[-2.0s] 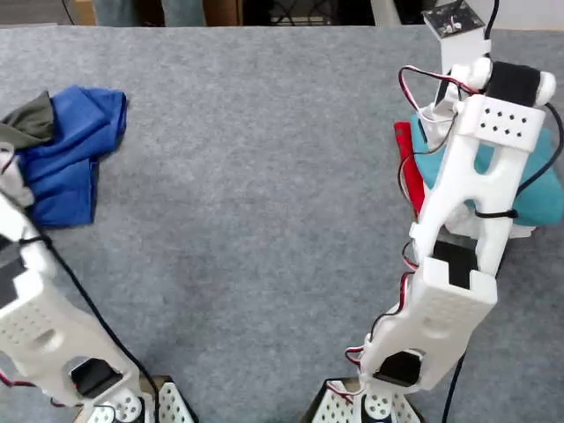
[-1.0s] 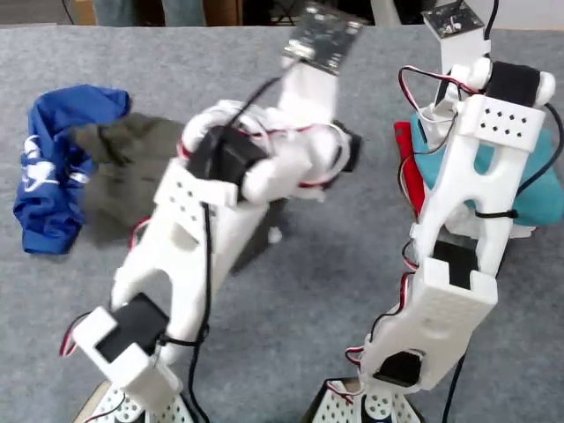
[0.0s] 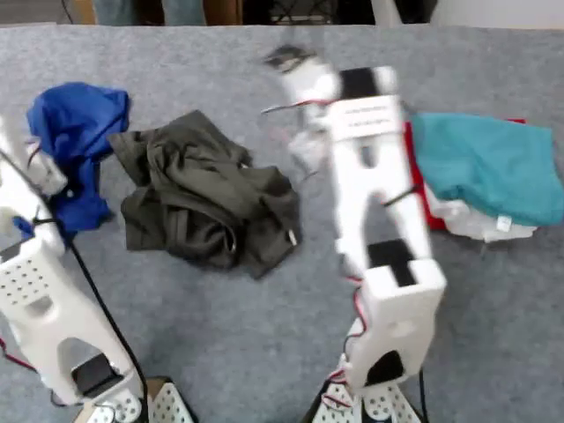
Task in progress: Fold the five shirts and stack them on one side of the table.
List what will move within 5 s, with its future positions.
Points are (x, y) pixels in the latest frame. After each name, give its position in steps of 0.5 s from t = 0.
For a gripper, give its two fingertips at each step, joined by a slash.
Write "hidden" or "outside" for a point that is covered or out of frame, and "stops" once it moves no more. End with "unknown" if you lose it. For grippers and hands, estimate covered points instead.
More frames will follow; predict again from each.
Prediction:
dark olive printed T-shirt: (206, 196) (206, 196) (226, 203) (265, 222) (273, 221) (273, 216) (271, 213) (270, 210) (259, 215) (246, 222) (233, 229)
blue shirt with white print: (70, 157) (42, 159) (27, 169) (29, 177) stops
left gripper: (65, 190)/(55, 194) (19, 201)/(12, 204) (21, 206)/(13, 211) (102, 150)/(76, 163) (161, 145)/(142, 152) (183, 151)/(172, 153) (157, 156)/(148, 158) (130, 160)/(124, 163) (113, 190)/(107, 193) (98, 226)/(92, 230) (83, 263)/(77, 266)
right gripper: (303, 174)/(319, 171) (187, 220)/(203, 222) (279, 205)/(287, 203) (346, 234)/(354, 234) (361, 230)/(370, 231) (362, 217)/(372, 219) (362, 206)/(371, 207) (363, 194)/(371, 195) (341, 203)/(349, 202) (313, 216)/(322, 214) (285, 229)/(294, 226)

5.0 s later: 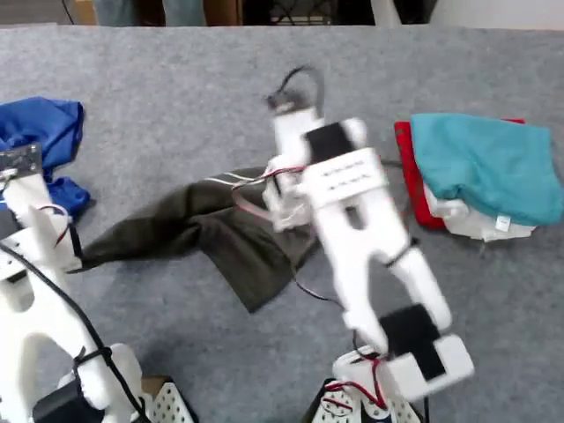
dark olive printed T-shirt: (233, 229) (246, 236) (259, 244) (271, 251) (284, 259) (245, 249) (187, 231) (187, 233) (184, 235) (196, 232) (240, 213)
left gripper: (83, 263)/(77, 266) (97, 240)/(82, 246) (112, 217)/(87, 226) (126, 194)/(92, 206) (203, 219)/(187, 223) (175, 203)/(167, 205) (95, 177)/(88, 180) (97, 213)/(90, 217) (84, 226)/(78, 231) (87, 240)/(80, 245) (120, 239)/(110, 244)
right gripper: (285, 229)/(294, 226) (328, 251)/(336, 251) (371, 273)/(378, 275) (414, 294)/(420, 299) (442, 299)/(448, 304) (431, 310)/(441, 313) (394, 313)/(408, 312) (352, 275)/(370, 268) (219, 218)/(237, 220) (240, 197)/(248, 194) (329, 167)/(339, 166)

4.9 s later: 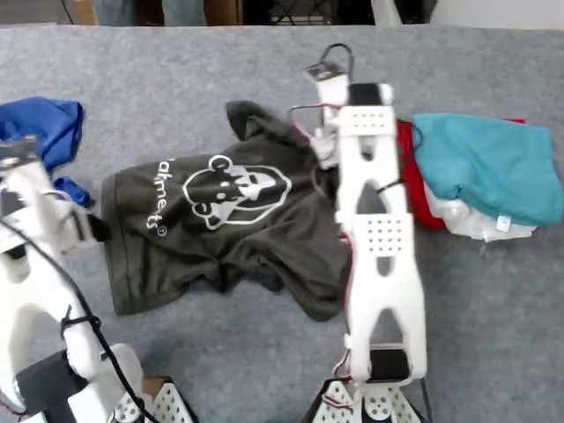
dark olive printed T-shirt: (240, 213) (240, 210) (240, 211) (238, 239) (227, 257) (210, 265) (206, 270) (206, 275) (205, 278) (203, 278) (201, 277)
left gripper: (108, 234)/(99, 240) (167, 256)/(157, 259) (148, 278)/(139, 280) (133, 320)/(124, 322) (100, 331)/(92, 334) (77, 330)/(70, 335) (106, 324)/(98, 327) (149, 318)/(139, 318) (168, 306)/(158, 304) (152, 287)/(142, 286) (136, 267)/(126, 267)
right gripper: (326, 174)/(334, 173) (342, 136)/(361, 137) (298, 220)/(308, 219) (338, 281)/(347, 278) (345, 275)/(354, 273) (304, 206)/(314, 203) (321, 209)/(331, 205) (352, 229)/(363, 226) (362, 233)/(375, 229) (343, 210)/(355, 207) (324, 188)/(336, 186)

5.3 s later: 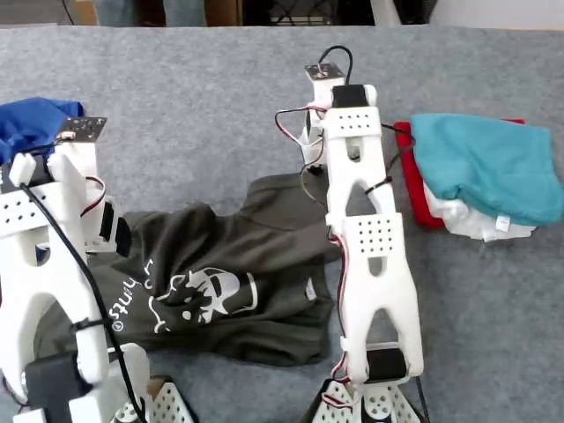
dark olive printed T-shirt: (199, 277) (199, 277) (199, 277) (199, 277) (199, 277) (200, 276) (206, 271) (223, 259) (220, 264) stops
left gripper: (126, 256)/(116, 256) (126, 256)/(116, 256) (126, 256)/(116, 256) (126, 255)/(116, 255) (126, 254)/(116, 255) (126, 254)/(116, 255) (126, 243)/(112, 246) (138, 193)/(109, 202) (192, 161)/(164, 175) (194, 176)/(173, 184) (197, 190)/(183, 193)
right gripper: (312, 174)/(324, 173) (310, 176)/(322, 174) (310, 176)/(322, 174) (310, 178)/(321, 176) (305, 185)/(314, 182) (305, 183)/(313, 180) (319, 169)/(327, 167) (375, 128)/(383, 130) (368, 170)/(376, 170) (366, 171)/(373, 171) (363, 173)/(371, 173)

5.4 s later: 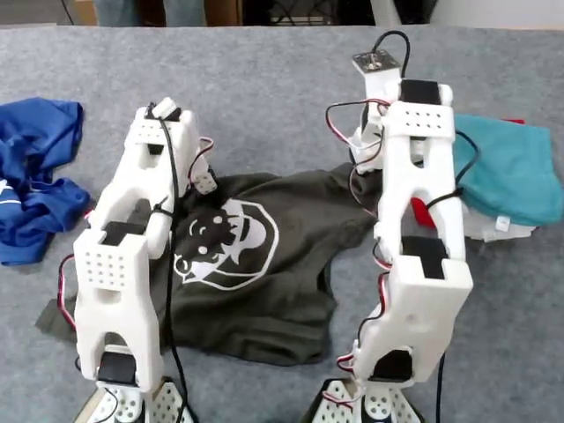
dark olive printed T-shirt: (220, 264) (220, 233) (218, 237) (224, 247) (227, 261) (227, 267) (226, 269) (224, 270) (217, 282) (214, 283) (212, 284)
left gripper: (199, 201)/(190, 201) (194, 104)/(187, 108) (185, 157)/(177, 160) (172, 235)/(164, 236) (152, 304)/(144, 303) (130, 319)/(122, 318) (148, 277)/(136, 276) (176, 224)/(159, 224) (144, 259)/(131, 260) (146, 185)/(114, 191) (153, 191)/(132, 194)
right gripper: (361, 174)/(369, 174) (337, 176)/(345, 175) (353, 178)/(361, 177) (365, 179)/(373, 179) (367, 183)/(375, 181) (369, 175)/(377, 175) (360, 174)/(368, 175) (348, 174)/(356, 176) (348, 175)/(356, 177) (353, 198)/(360, 200) (353, 203)/(361, 204)

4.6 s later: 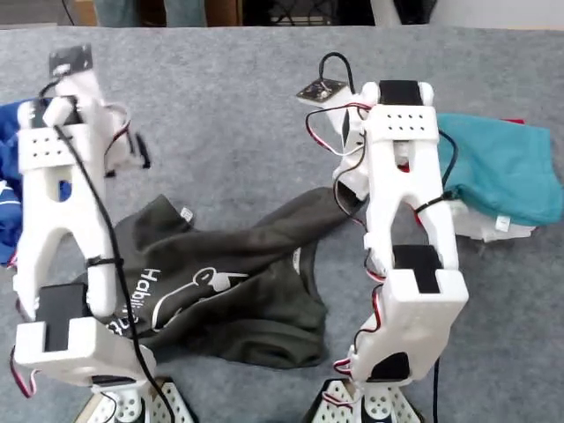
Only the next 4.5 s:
dark olive printed T-shirt: (213, 284) (212, 284) (211, 271) (217, 262) (221, 261) (222, 261) (222, 261) (222, 261) (236, 211) (223, 145)
left gripper: (147, 167)/(111, 175) (154, 196)/(137, 199) (148, 179)/(140, 180) (159, 155)/(137, 165) (184, 146)/(156, 162) (209, 139)/(183, 153) (219, 140)/(201, 149) (210, 149)/(201, 153) (137, 115)/(130, 119) (41, 54)/(35, 59)
right gripper: (353, 203)/(361, 204) (353, 203)/(361, 204) (355, 177)/(363, 180) (378, 160)/(386, 164) (398, 162)/(405, 165) (407, 164)/(414, 168) (411, 166)/(418, 169) (402, 161)/(409, 165) (393, 71)/(403, 72) (411, 6)/(422, 6)

